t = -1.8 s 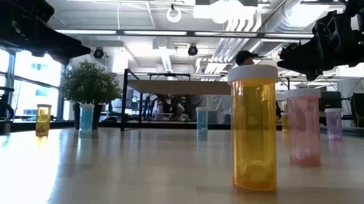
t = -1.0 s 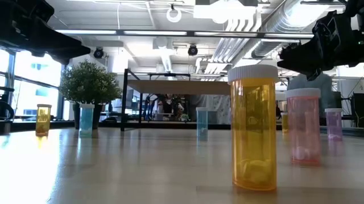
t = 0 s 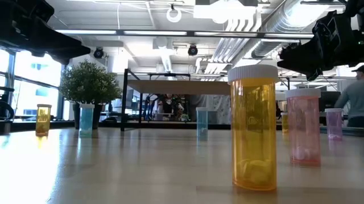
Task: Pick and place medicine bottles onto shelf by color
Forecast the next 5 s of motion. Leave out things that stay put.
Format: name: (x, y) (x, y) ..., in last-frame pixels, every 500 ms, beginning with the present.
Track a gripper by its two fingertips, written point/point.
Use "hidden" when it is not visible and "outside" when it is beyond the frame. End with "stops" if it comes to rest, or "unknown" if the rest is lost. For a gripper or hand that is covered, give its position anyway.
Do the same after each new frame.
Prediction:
blue pill bottle: (86, 121) (86, 121) (86, 121) (86, 121) (86, 121) (86, 121) (86, 121) (86, 121) (86, 121) (87, 119) (94, 113)
robot's left gripper: (90, 51)/(81, 46) (90, 51)/(81, 46) (90, 51)/(82, 45) (92, 54)/(87, 48) (94, 40)/(87, 31) (96, 53)/(87, 49) (94, 80)/(84, 80) (91, 95)/(84, 96) (95, 107)/(90, 109) (93, 116)/(89, 119) (92, 117)/(90, 118)

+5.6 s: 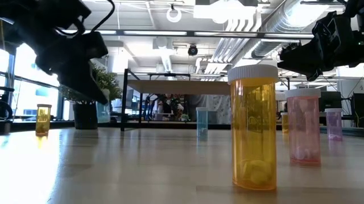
blue pill bottle: (103, 106) (139, 61) (150, 37) (152, 50) (153, 71) (153, 78) stops
robot's left gripper: (109, 104)/(108, 103) (146, 58)/(146, 56) (151, 27)/(154, 26) (154, 49)/(157, 48) (152, 72)/(155, 71) (152, 79)/(156, 78) (152, 79)/(156, 78) (152, 78)/(157, 78) (152, 67)/(158, 67) (153, 42)/(157, 38) (137, 31)/(137, 24)

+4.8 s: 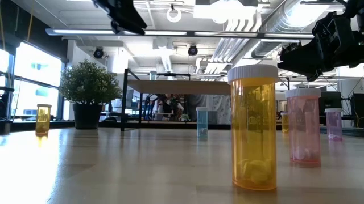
purple pill bottle: hidden hidden hidden hidden hidden hidden hidden (236, 122) (236, 122) (232, 89) (227, 55)
robot's left gripper: (144, 34)/(146, 28) (131, 32)/(129, 22) (121, 42)/(118, 32) (118, 38)/(114, 29) stops
robot's right gripper: (280, 60)/(278, 66) (280, 60)/(278, 66) (281, 32)/(277, 42) (274, 18)/(269, 31) (259, 77)/(259, 83) (245, 102)/(246, 104) (234, 113)/(237, 115) (229, 118)/(231, 119) (229, 117)/(230, 118) (223, 72)/(224, 75) (222, 48)/(224, 50)

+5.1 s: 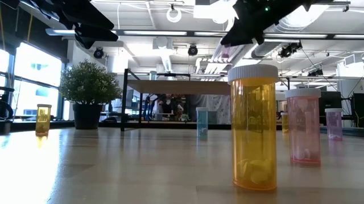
purple pill bottle: (226, 49) (233, 55) hidden hidden hidden hidden hidden hidden hidden hidden hidden
robot's left gripper: (118, 39)/(114, 29) (118, 39)/(114, 29) (118, 39)/(114, 29) (118, 39)/(114, 29) (118, 39)/(114, 29) (118, 38)/(114, 28) (118, 38)/(114, 28) (118, 38)/(114, 28) (118, 38)/(114, 28) (109, 45)/(105, 34) (60, 34)/(38, 15)
robot's right gripper: (222, 44)/(224, 46) (229, 50)/(233, 52) (231, 68)/(234, 69) (229, 76)/(233, 77) (230, 77)/(234, 78) (231, 79)/(234, 79) (231, 80)/(234, 80) (230, 81)/(236, 82) (229, 67)/(236, 69) (228, 36)/(234, 41) (226, 14)/(230, 23)

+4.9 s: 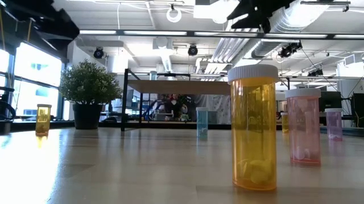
pink pill bottle: hidden hidden hidden hidden hidden hidden hidden hidden (47, 56) (151, 30) (167, 28)
robot's left gripper: (74, 36)/(57, 20) (16, 30)/outside outside outside outside outside outside outside (70, 48)/(50, 36) (156, 25)/(153, 18) (168, 24)/(168, 20)
robot's right gripper: (227, 19)/(231, 27) (228, 6)/(231, 16) outside/(232, 12) outside/(233, 10) outside/(233, 11) outside/(234, 11) outside/(234, 11) outside/(234, 11) outside/(234, 11) (229, 6)/(234, 18) (230, 25)/(235, 33)

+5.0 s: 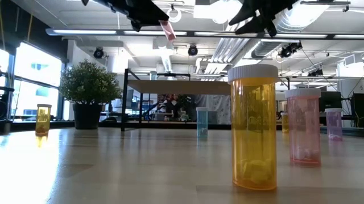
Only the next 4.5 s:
pink pill bottle: (167, 28) (171, 38) (177, 57) (178, 73) (176, 78) stops
robot's left gripper: (168, 24)/(168, 20) (171, 33)/(173, 30) (179, 53)/(181, 51) (178, 70)/(181, 68) (176, 74)/(179, 73) (176, 76)/(179, 74) (175, 78)/(179, 76) (177, 76)/(181, 73) (179, 64)/(183, 61) (176, 56)/(177, 51)
robot's right gripper: (230, 25)/(235, 33) (234, 38)/(240, 44) (239, 45)/(245, 50) stops

